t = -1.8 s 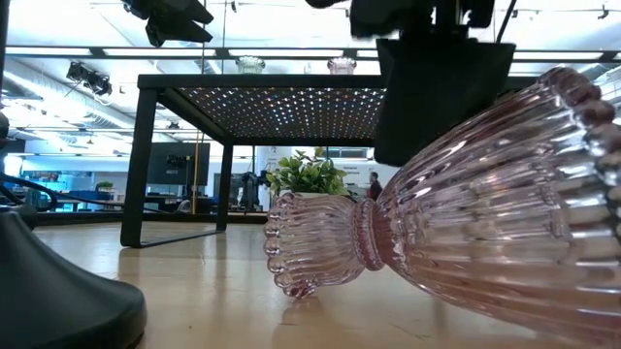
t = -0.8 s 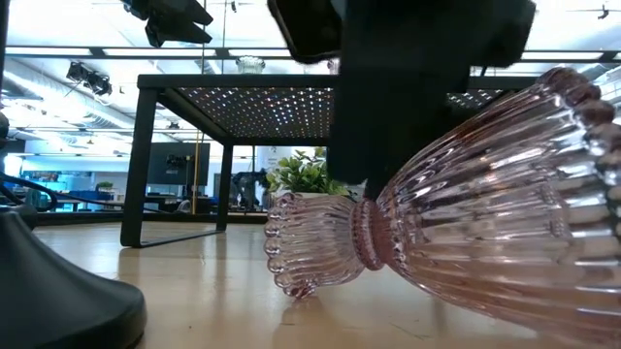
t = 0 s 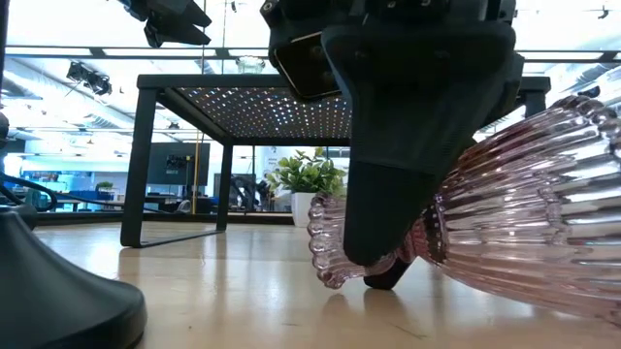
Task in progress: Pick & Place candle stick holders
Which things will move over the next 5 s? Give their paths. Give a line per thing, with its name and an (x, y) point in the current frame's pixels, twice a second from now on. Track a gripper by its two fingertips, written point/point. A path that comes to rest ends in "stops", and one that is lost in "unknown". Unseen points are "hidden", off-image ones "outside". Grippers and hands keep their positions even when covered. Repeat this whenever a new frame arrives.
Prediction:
pink ribbed glass candle holder: (493, 219) (505, 215) (490, 196) (435, 37) (425, 4) hidden (475, 5) (504, 15) (492, 40) (447, 53) (436, 56)
robot's left gripper: (210, 42)/(210, 26) (210, 42)/(210, 26) (210, 42)/(210, 26) (210, 42)/(211, 26) (210, 42)/(211, 26) (210, 43)/(211, 26) (210, 43)/(211, 26) (210, 42)/(211, 26) (215, 53)/(216, 39) (217, 49)/(219, 35) (218, 49)/(219, 35)
robot's right gripper: (366, 282)/(379, 289) (377, 259)/(387, 273) (355, 218)/(364, 235) (334, 27)/(342, 63) outside outside outside outside (458, 27)/(466, 40) (406, 25)/(413, 37) (408, 29)/(410, 42)

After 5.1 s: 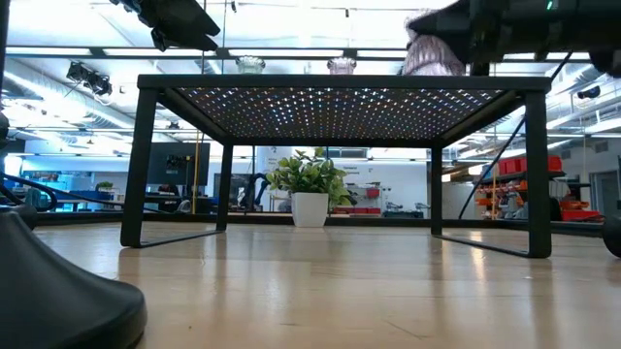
pink ribbed glass candle holder: (434, 56) (432, 70) (427, 75) (421, 81) (415, 88) stops
robot's right gripper: (405, 31)/(407, 43) (415, 51)/(414, 62) (410, 56)/(409, 66) (404, 67)/(403, 77) (400, 77)/(399, 87) (400, 80)/(399, 93) (401, 78)/(399, 91) (400, 85)/(399, 96) (401, 86)/(399, 103) (402, 78)/(399, 100) (406, 64)/(400, 88)

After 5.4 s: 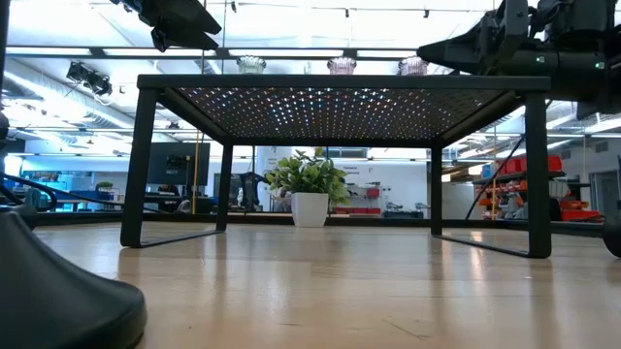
robot's right gripper: (412, 54)/(406, 80) (425, 39)/(417, 67) outside outside outside outside outside outside outside outside outside

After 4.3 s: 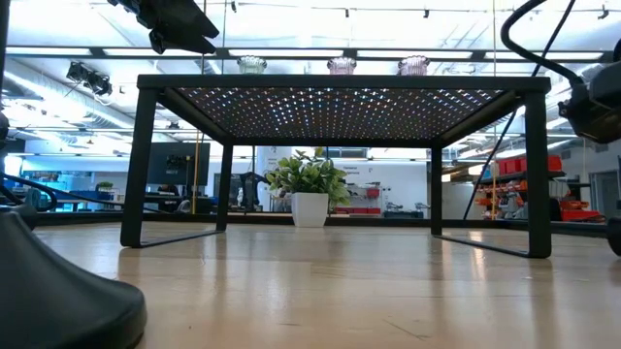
black metal candlestick holder: (617, 236) (618, 235) (616, 214) (609, 158) (591, 104) (574, 50) (529, 28) (477, 15) (465, 31) (448, 31) (441, 33)
robot's right gripper: outside outside outside outside (552, 118)/(552, 118) (493, 27)/(493, 27) outside outside outside outside outside

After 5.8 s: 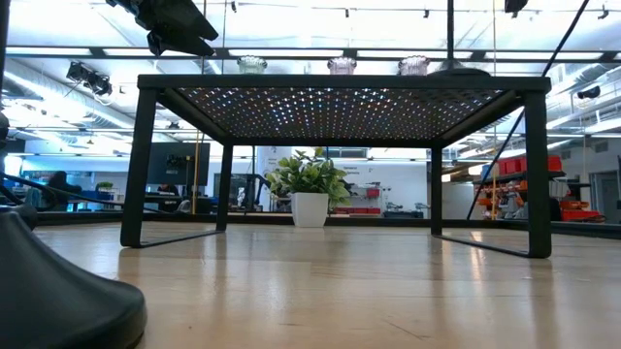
black metal candlestick holder: (19, 216) (19, 216) (19, 216) (19, 216) (19, 216) (19, 216) (19, 216) (19, 216) (19, 216) (23, 202) (32, 168)
robot's left gripper: (214, 54)/(217, 40) (214, 54)/(217, 40) (214, 54)/(217, 40) (214, 54)/(217, 39) (198, 67)/(200, 48) (112, 93)/(118, 69) (9, 105)/(17, 84) outside outside outside outside

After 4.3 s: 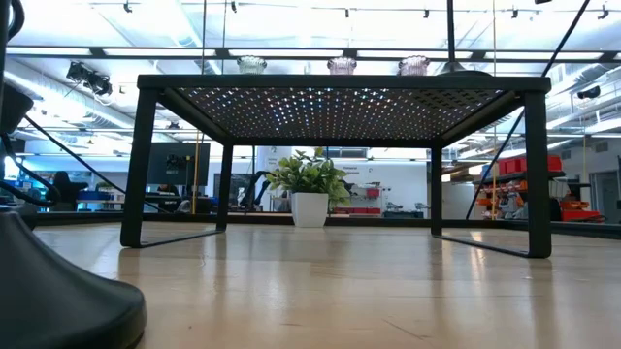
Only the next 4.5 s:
black metal candlestick holder: (19, 216) (29, 182) (38, 148) (40, 105) (31, 52) (78, 17) (119, 7) (124, 7) (62, 11) (48, 11)
robot's left gripper: outside outside outside (5, 85)/(5, 85) (108, 20)/(108, 20) outside outside outside outside outside

